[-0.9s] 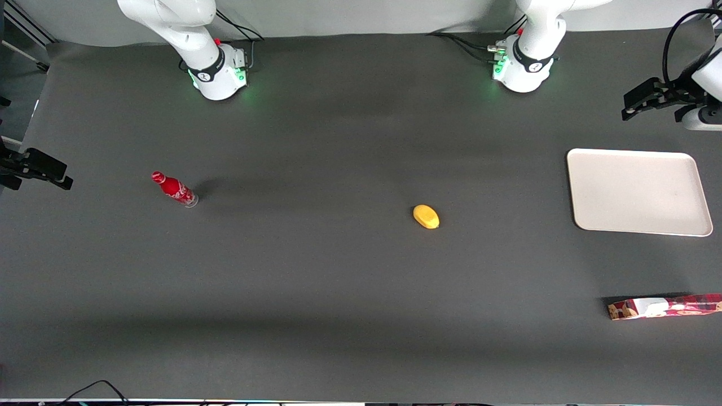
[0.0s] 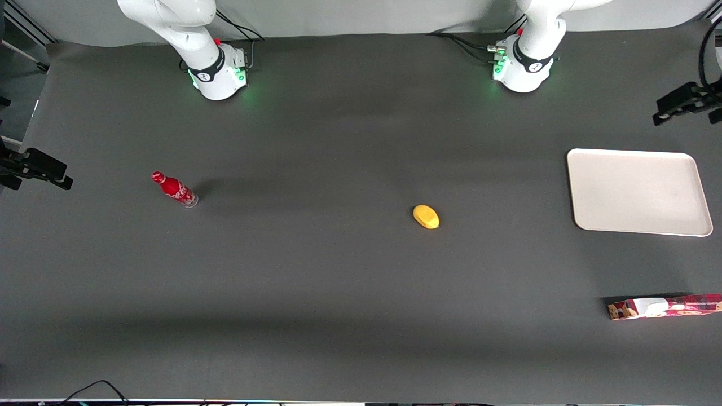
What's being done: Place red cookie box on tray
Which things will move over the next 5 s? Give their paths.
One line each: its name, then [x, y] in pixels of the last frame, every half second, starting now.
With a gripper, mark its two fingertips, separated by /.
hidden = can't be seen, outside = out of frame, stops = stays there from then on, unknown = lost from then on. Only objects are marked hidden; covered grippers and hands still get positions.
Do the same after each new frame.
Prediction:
gripper: [656, 123]/[707, 122] outside outside [705, 316]/[700, 279] [686, 319]/[680, 285] [677, 320]/[669, 290] [667, 314]/[665, 305] [679, 311]/[679, 306] outside outside outside

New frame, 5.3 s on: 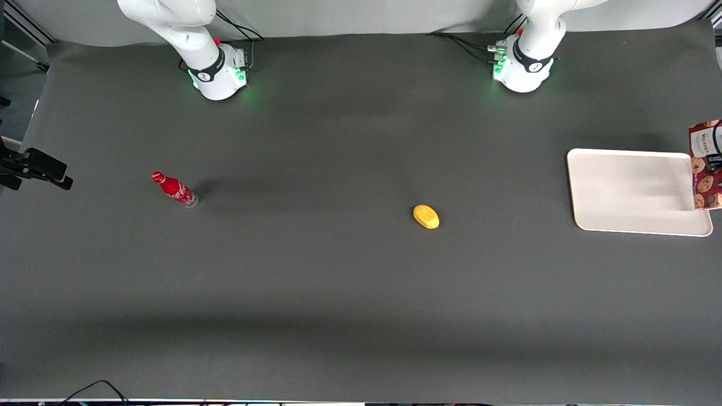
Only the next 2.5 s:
red cookie box: [711, 165] [704, 179] [701, 189] stops
gripper: [705, 171]/[710, 171] [697, 185]/[701, 185] [696, 194]/[716, 194] outside outside [632, 138]/[680, 138]

